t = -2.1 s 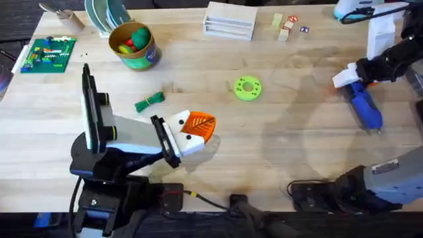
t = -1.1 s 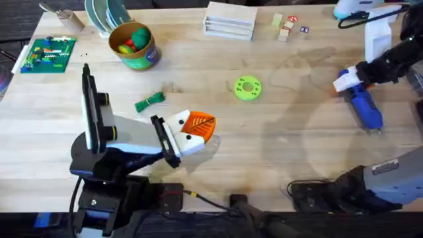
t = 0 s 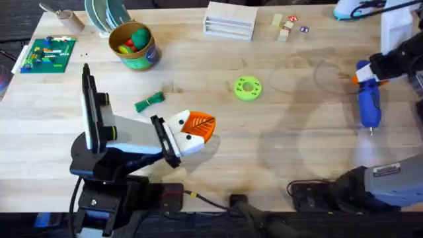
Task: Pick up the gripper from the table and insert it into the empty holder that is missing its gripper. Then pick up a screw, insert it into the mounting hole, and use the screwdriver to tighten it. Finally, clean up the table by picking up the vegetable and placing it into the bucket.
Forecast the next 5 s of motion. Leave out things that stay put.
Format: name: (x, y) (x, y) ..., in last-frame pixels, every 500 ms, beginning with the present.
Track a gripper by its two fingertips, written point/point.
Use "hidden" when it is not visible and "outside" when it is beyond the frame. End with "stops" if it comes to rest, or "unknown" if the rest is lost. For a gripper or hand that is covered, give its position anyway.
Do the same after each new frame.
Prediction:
blue electric screwdriver: (368, 97) (400, 55) (339, 29) (247, 31) (181, 48) (167, 54) (164, 58) (161, 62) (169, 49) (210, 33) (277, 47)
right gripper: (353, 81)/(377, 84) (402, 20)/(422, 28) outside (231, 1)/(243, 0) (162, 31)/(182, 12) (144, 42)/(164, 18) (141, 51)/(160, 27) (140, 56)/(158, 32) (149, 36)/(166, 21) (190, 12)/(208, 9) (258, 40)/(276, 32)

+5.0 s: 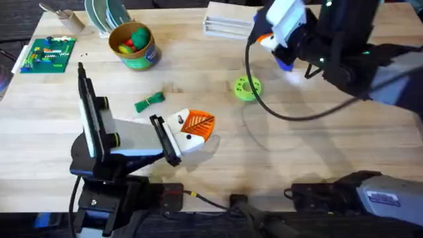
blue electric screwdriver: (277, 47) hidden hidden hidden (282, 61) stops
left gripper: (213, 115)/(215, 118) (213, 115)/(215, 118) (206, 104)/(222, 132) (194, 95)/(216, 119) (183, 86)/(210, 106) (162, 77)/(194, 93) (137, 66)/(172, 79) (116, 61)/(154, 72) (111, 77)/(152, 93) (118, 88)/(153, 104) (129, 95)/(158, 109)
right gripper: (258, 40)/(276, 32) (269, 73)/(272, 57) (263, 82)/(274, 45) (251, 62)/(273, 33) (238, 43)/(273, 20) (233, 34)/(272, 15) stops

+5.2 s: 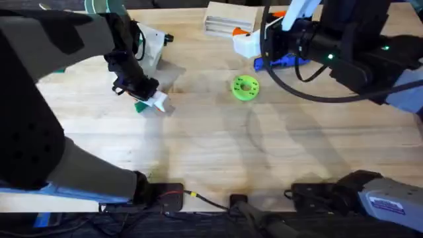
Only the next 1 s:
green toy vegetable bundle: (149, 102) (130, 56) (115, 20)
left gripper: (134, 98)/(160, 110) (121, 52)/(137, 60) (110, 16)/(119, 20)

